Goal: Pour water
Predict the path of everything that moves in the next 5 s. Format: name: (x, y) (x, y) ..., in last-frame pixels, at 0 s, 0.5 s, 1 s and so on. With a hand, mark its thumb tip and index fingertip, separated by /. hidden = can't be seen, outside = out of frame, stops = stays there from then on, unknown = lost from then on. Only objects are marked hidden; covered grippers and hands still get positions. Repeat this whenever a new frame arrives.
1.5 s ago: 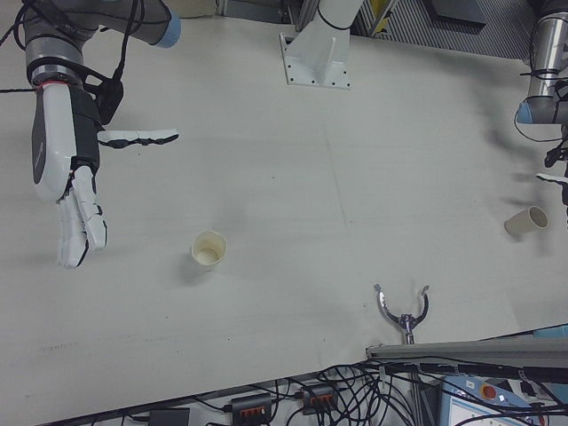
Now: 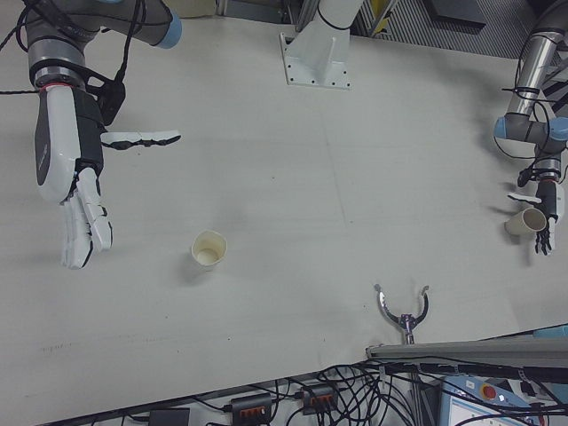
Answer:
beige paper cup: (525, 221) (525, 221) (525, 221) (525, 221) (526, 221) (529, 221) (544, 220) (560, 219) (565, 215) (566, 210) (566, 207)
left robot hand: (181, 135)/(106, 249) (184, 134)/(112, 249) (186, 134)/(117, 250) (186, 135)/(118, 250) (187, 135)/(119, 250) (188, 134)/(120, 249) (189, 134)/(124, 249) (191, 134)/(128, 248) (194, 156)/(137, 262) (197, 185)/(147, 282) (202, 208)/(159, 295)
right robot hand: (508, 195)/(547, 253) (508, 196)/(547, 253) (508, 198)/(547, 253) (507, 200)/(544, 254) (509, 206)/(535, 246) (514, 214)/(526, 234) (530, 213)/(543, 233) (547, 212)/(559, 233) (553, 207)/(565, 229) (556, 202)/(566, 224) (558, 198)/(566, 221)

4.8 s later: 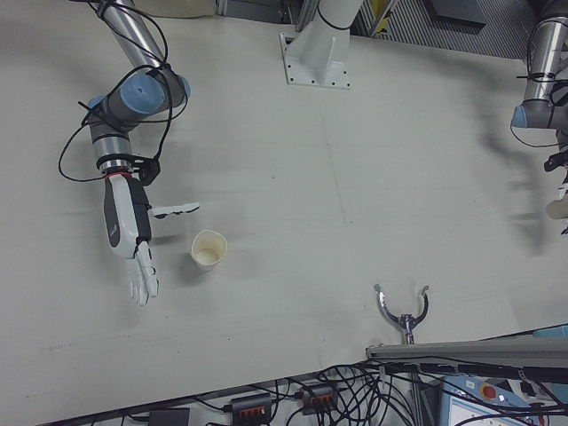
white paper cup: (209, 251) (209, 251) (209, 251) (209, 251) (210, 250) (217, 243) (225, 236) (233, 228) (238, 222) (254, 209) (285, 190)
beige paper cup: (566, 207) (566, 207) (566, 207) (565, 208) (565, 208) (566, 207) (566, 207) (563, 207) (545, 207) (496, 202) (463, 194)
left robot hand: (200, 206)/(154, 296) (209, 213)/(170, 294) (217, 220)/(185, 293) (226, 227)/(200, 291) (231, 232)/(217, 281) (239, 227)/(225, 268) (248, 223)/(233, 255) (257, 218)/(241, 244) (265, 212)/(248, 239) (281, 202)/(264, 230) (309, 181)/(299, 212)
right robot hand: (558, 198)/(566, 221) (558, 198)/(566, 221) (557, 199)/(566, 222) (556, 199)/(566, 222) (556, 199)/(566, 222) (556, 198)/(566, 222) (556, 198)/(566, 221) (552, 198)/(563, 221) (533, 196)/(541, 218) (483, 191)/(488, 212) (450, 181)/(453, 203)

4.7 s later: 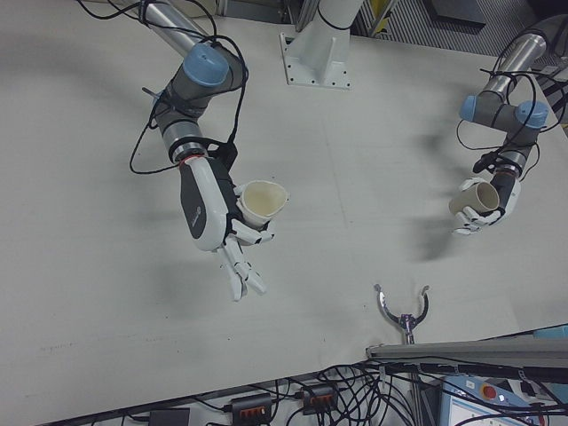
white paper cup: (262, 203) (304, 180) (347, 156) (386, 134) (380, 125) (375, 116) (367, 109) (351, 111) (334, 112) (309, 122) (260, 151)
beige paper cup: (474, 200) (454, 188) (434, 177) (415, 167) hidden hidden hidden hidden hidden (426, 168) (489, 185)
left robot hand: (288, 197)/(272, 225) (326, 168)/(322, 200) (363, 138)/(372, 175) (397, 111)/(417, 152) (393, 105)/(409, 144) (388, 98)/(402, 136) (381, 93)/(393, 130) (364, 95)/(374, 135) (346, 97)/(355, 140) (322, 109)/(326, 151) (279, 149)/(270, 178)
right robot hand: (461, 188)/(464, 209) (441, 176)/(444, 198) (422, 163)/(423, 186) (403, 151)/(403, 174) (390, 145)/(389, 167) (377, 140)/(375, 160) (369, 136)/(365, 155) (380, 141)/(376, 160) (391, 146)/(388, 165) (415, 154)/(414, 174) (477, 174)/(482, 192)

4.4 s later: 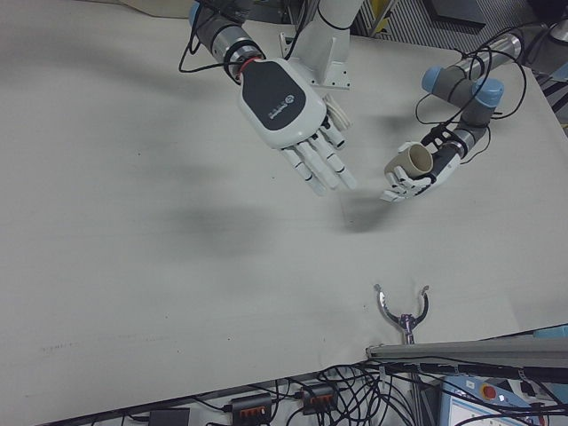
white paper cup: (322, 114) (273, 143) (224, 172) (213, 178) stops
beige paper cup: (409, 163) (472, 180) (535, 197) (546, 200) stops
left robot hand: (334, 99)/(342, 144) (291, 138)/(286, 171) (248, 178)/(229, 198) (239, 184)/(217, 203) stops
right robot hand: (399, 149)/(396, 169) (460, 169)/(464, 187) (522, 188)/(532, 206) (532, 193)/(543, 210) (530, 195)/(542, 210) (529, 196)/(541, 212) (528, 197)/(539, 213) (527, 198)/(538, 216) (528, 199)/(541, 228) (529, 199)/(541, 235) (531, 198)/(540, 236)

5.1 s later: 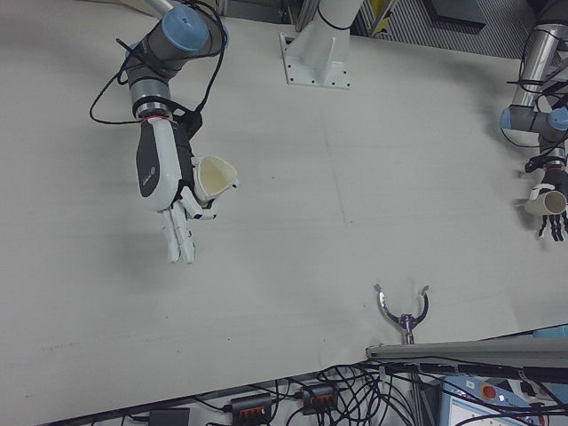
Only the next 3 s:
white paper cup: (215, 179) (214, 179) (214, 179) (211, 182) (188, 202) (169, 216) (160, 213)
beige paper cup: (545, 204) (542, 209) (539, 214) (534, 222) stops
left robot hand: (239, 184)/(217, 203) (238, 184)/(217, 203) (238, 184)/(217, 203) (235, 186)/(214, 205) (215, 199)/(192, 222) (198, 206)/(173, 232) (188, 200)/(164, 228)
right robot hand: (532, 198)/(540, 236) (537, 190)/(549, 235) (542, 182)/(558, 234) (545, 173)/(560, 233) (545, 171)/(560, 232) (546, 168)/(560, 230) (547, 162)/(561, 227)

